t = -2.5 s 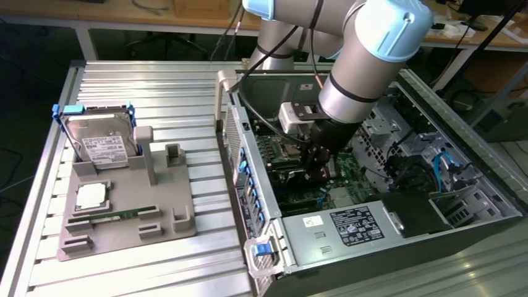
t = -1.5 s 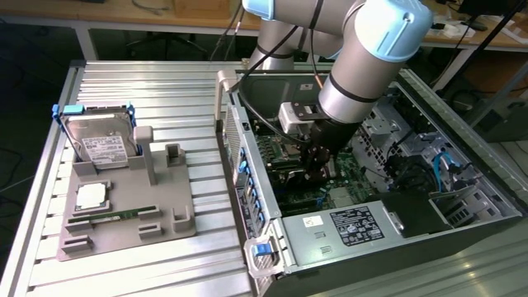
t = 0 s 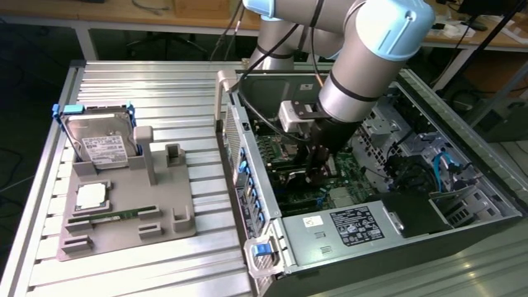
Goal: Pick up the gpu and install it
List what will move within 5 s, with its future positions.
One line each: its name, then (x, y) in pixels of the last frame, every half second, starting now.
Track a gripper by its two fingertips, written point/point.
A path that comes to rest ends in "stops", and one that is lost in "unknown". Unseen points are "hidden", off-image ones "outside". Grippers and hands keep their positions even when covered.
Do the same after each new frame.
gripper: (297, 163)/(304, 182) (301, 155)/(308, 174) (305, 147)/(312, 166) (305, 145)/(313, 164) (306, 148)/(312, 162) (308, 153)/(310, 157) (309, 155)/(309, 155) (309, 155)/(309, 155) (309, 154)/(309, 155) (308, 155)/(308, 155) (305, 158)/(306, 159)

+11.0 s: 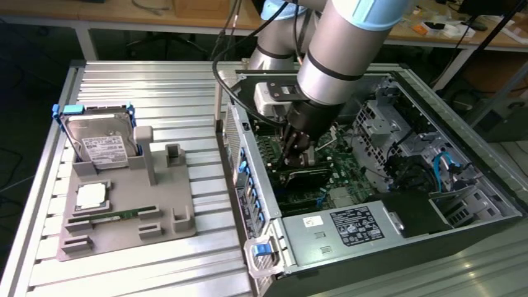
gripper: (285, 164)/(285, 165) (278, 165)/(278, 165) (276, 165)/(276, 165) (276, 165)/(276, 165) (275, 165)/(275, 166) (275, 165)/(275, 166) (274, 165)/(274, 166) (274, 165)/(274, 166) (274, 165)/(274, 166) (273, 164)/(273, 164) (270, 163)/(270, 163)

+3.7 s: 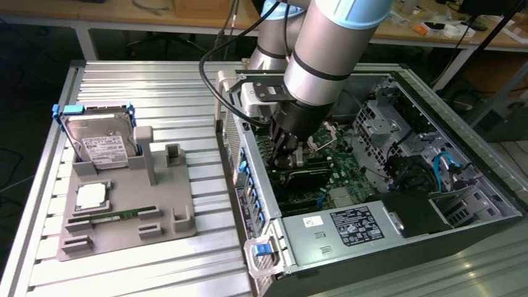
gripper: (274, 165)/(274, 166) (273, 165)/(273, 166) (272, 163)/(272, 163) (268, 163)/(268, 163) (267, 163)/(267, 163) (267, 163)/(267, 163) (268, 165)/(268, 165) (262, 165)/(262, 165) stops

